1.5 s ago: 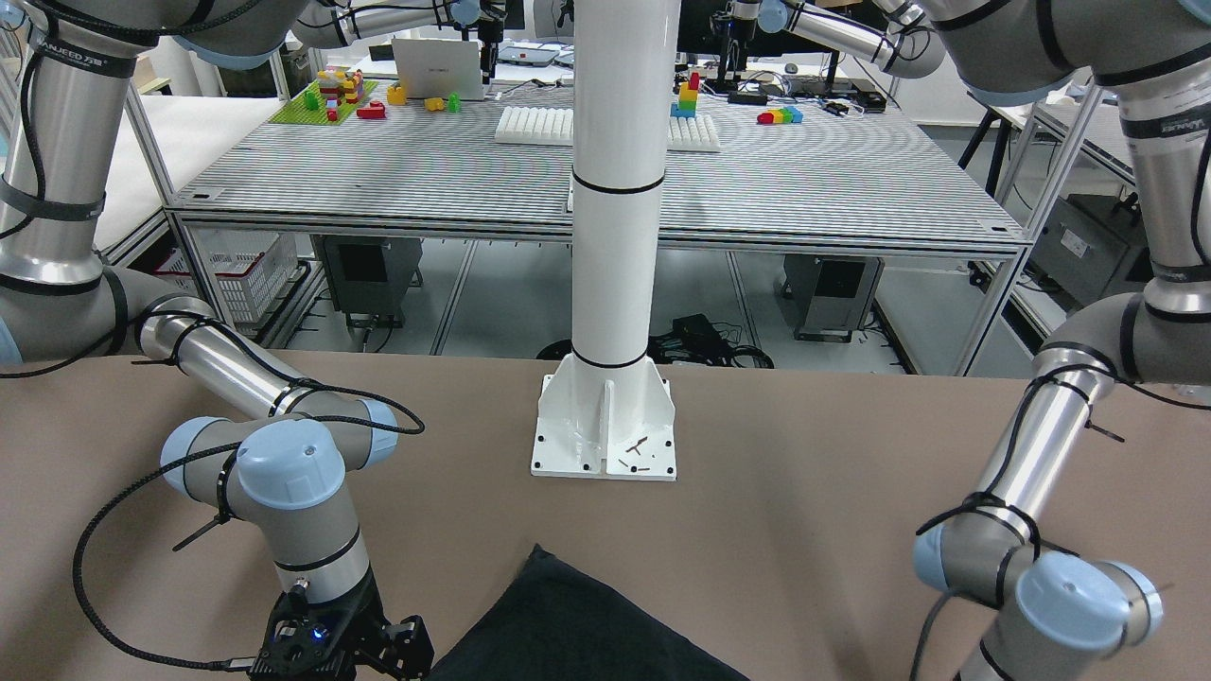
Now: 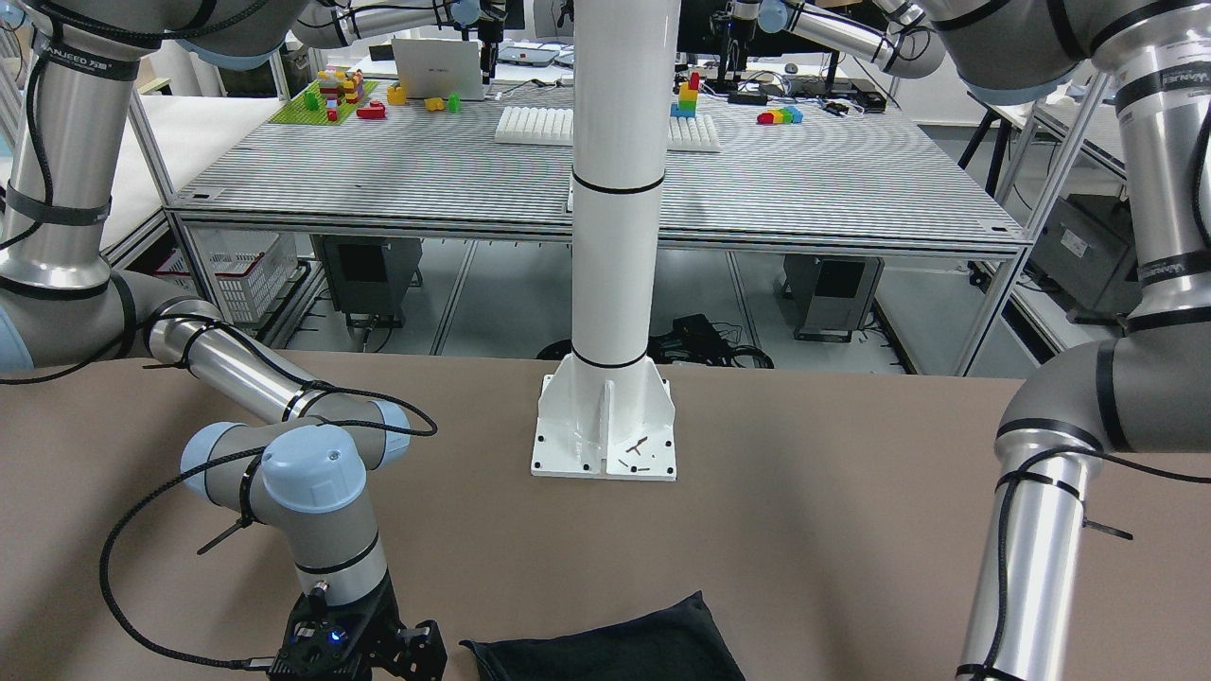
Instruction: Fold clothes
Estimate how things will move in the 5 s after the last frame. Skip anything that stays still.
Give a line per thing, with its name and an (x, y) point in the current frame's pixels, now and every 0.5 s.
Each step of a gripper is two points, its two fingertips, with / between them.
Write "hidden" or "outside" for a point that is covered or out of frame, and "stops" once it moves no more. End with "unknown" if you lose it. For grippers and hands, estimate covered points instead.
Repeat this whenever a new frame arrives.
black garment: (624, 655) (624, 655) (624, 655) (624, 655) (624, 655) (620, 651) (605, 637) (590, 624) stops
left gripper: outside outside outside outside outside outside outside (475, 613)/(484, 607) (464, 616)/(501, 608) (452, 619)/(520, 609) (456, 637)/(532, 632)

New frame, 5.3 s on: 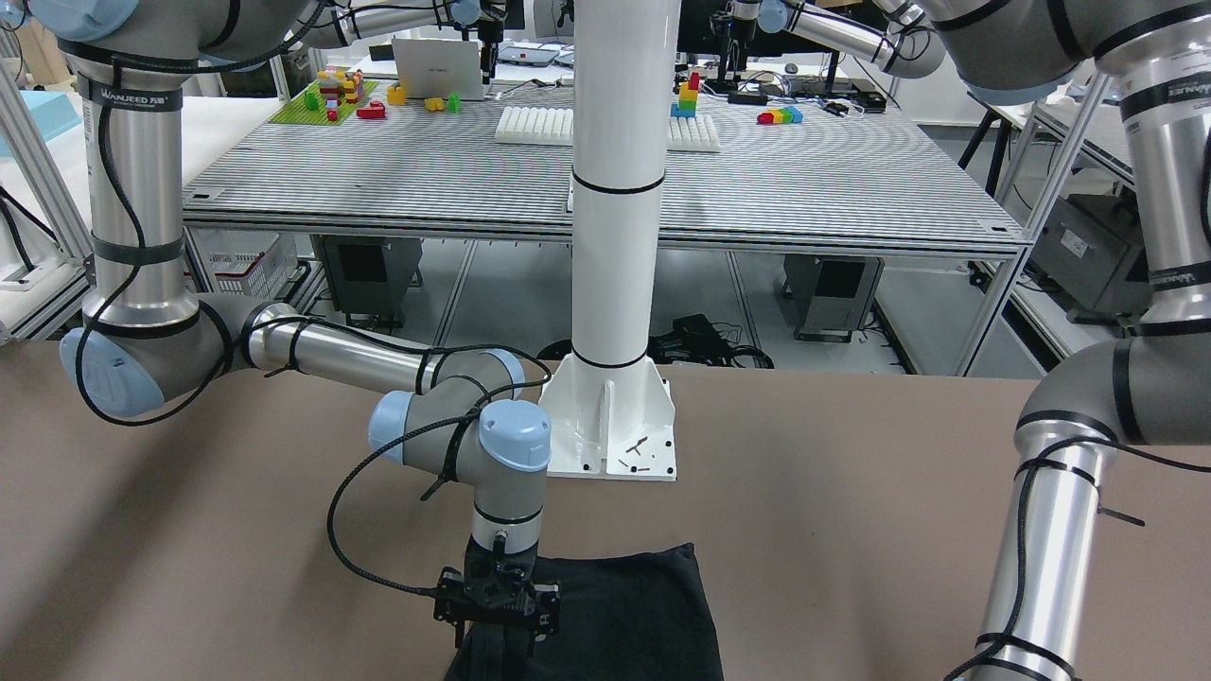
left gripper: (458, 649)/(539, 647) outside outside outside outside (445, 630)/(518, 622) (450, 615)/(519, 608) (455, 601)/(520, 594) (464, 600)/(513, 593) (471, 598)/(506, 593) (475, 596)/(500, 593)

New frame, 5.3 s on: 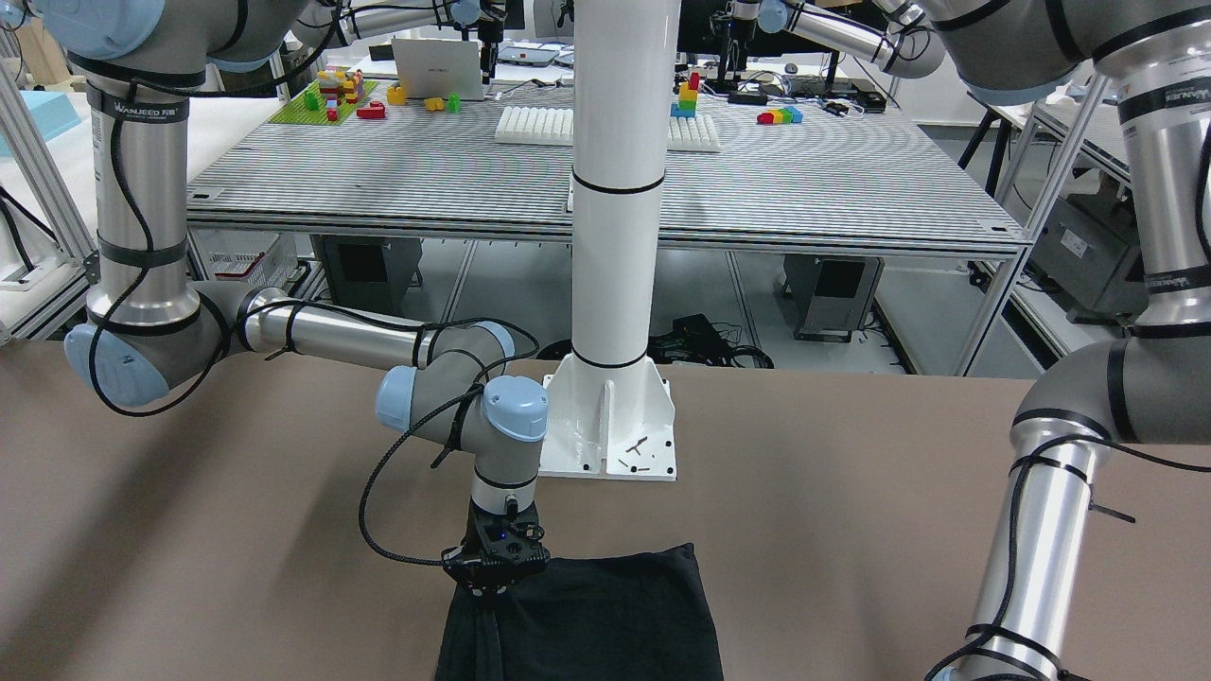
left gripper: (479, 594)/(496, 592) (456, 579)/(469, 577) (433, 579)/(467, 568) (421, 615)/(478, 604) (411, 655)/(489, 645) (384, 678)/(470, 674) outside outside outside outside outside

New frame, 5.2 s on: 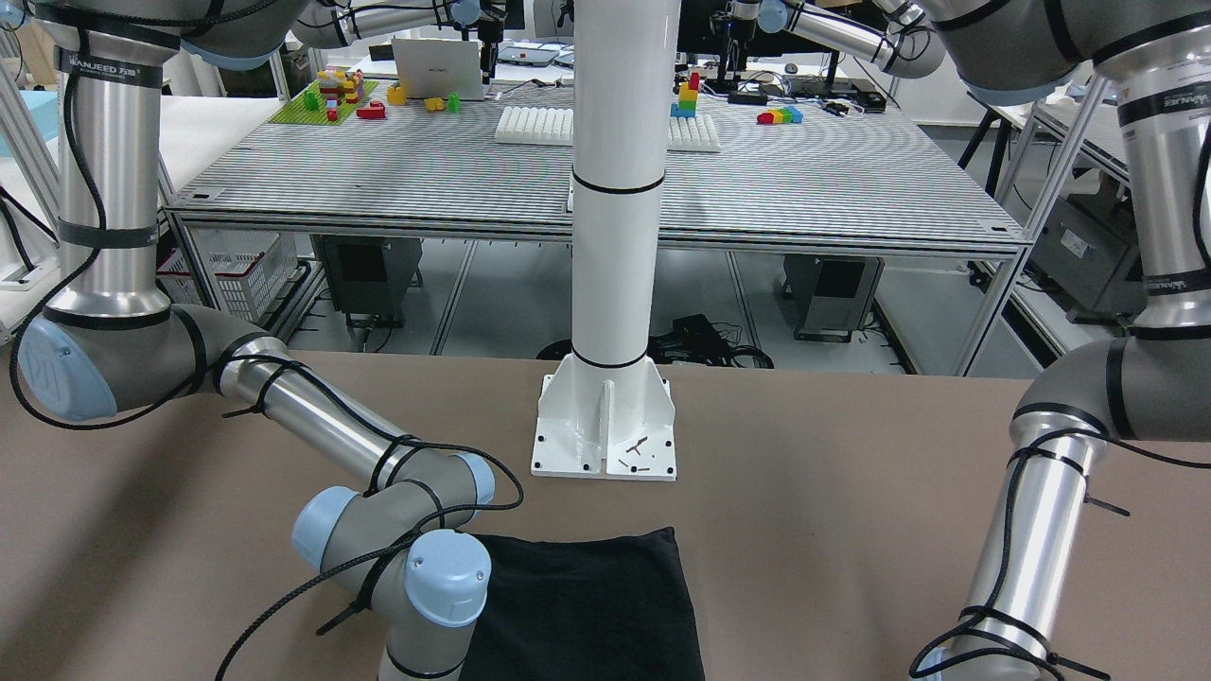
right gripper: outside outside outside outside outside outside outside outside (687, 556)/(732, 561) (656, 546)/(695, 556) (647, 543)/(672, 553)

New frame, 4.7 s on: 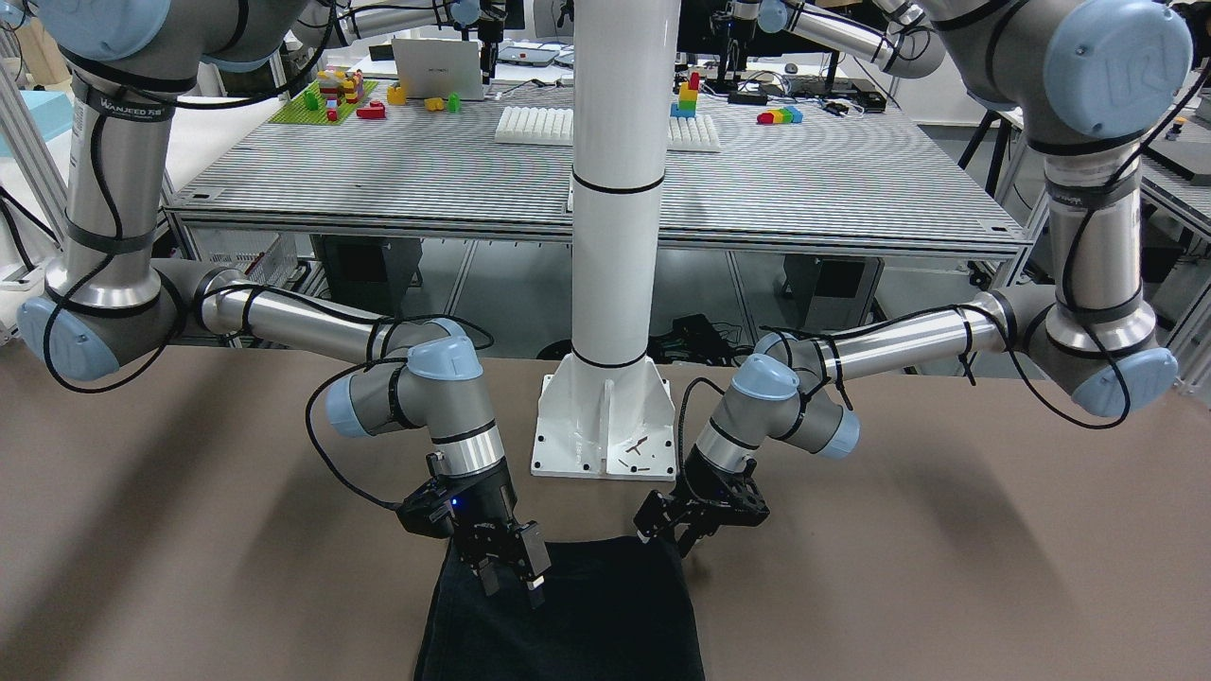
black garment: (562, 613) (562, 613) (562, 614) (562, 616) (563, 617) (568, 616) (574, 613) (580, 591) (584, 582) (581, 624) (573, 642)
left gripper: (490, 594)/(537, 605) (479, 592)/(524, 603) (489, 589)/(521, 597) (499, 587)/(519, 591) (508, 583)/(517, 585) (509, 577)/(519, 577) (511, 567)/(521, 565) (516, 515)/(526, 512) (518, 488)/(528, 484) (509, 562)/(520, 558) outside
right gripper: (641, 541)/(677, 554) (651, 545)/(668, 552) (653, 545)/(667, 551) (655, 545)/(665, 550) (657, 544)/(665, 548) (660, 538)/(667, 542) (664, 531)/(671, 535) (682, 500)/(690, 504) (697, 492)/(707, 497) (702, 569)/(711, 575) outside

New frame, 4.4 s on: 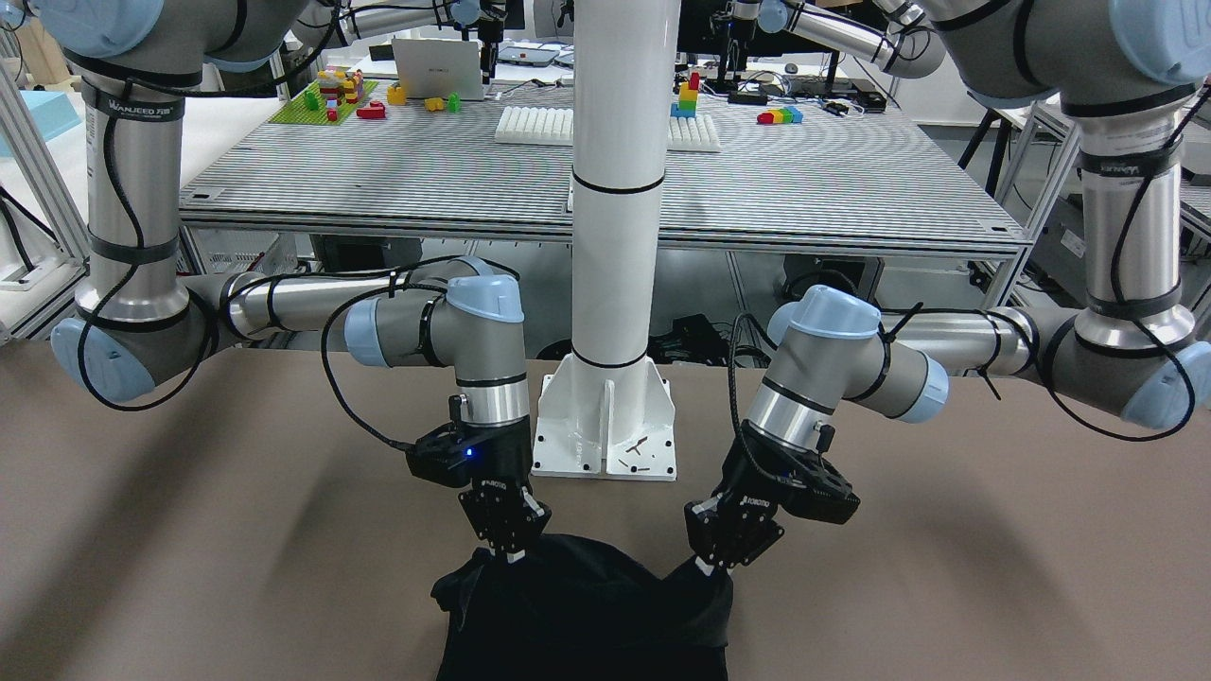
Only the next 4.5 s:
black garment: (583, 620) (575, 638) (567, 655) (559, 672) (558, 673) (548, 672) (539, 672) stops

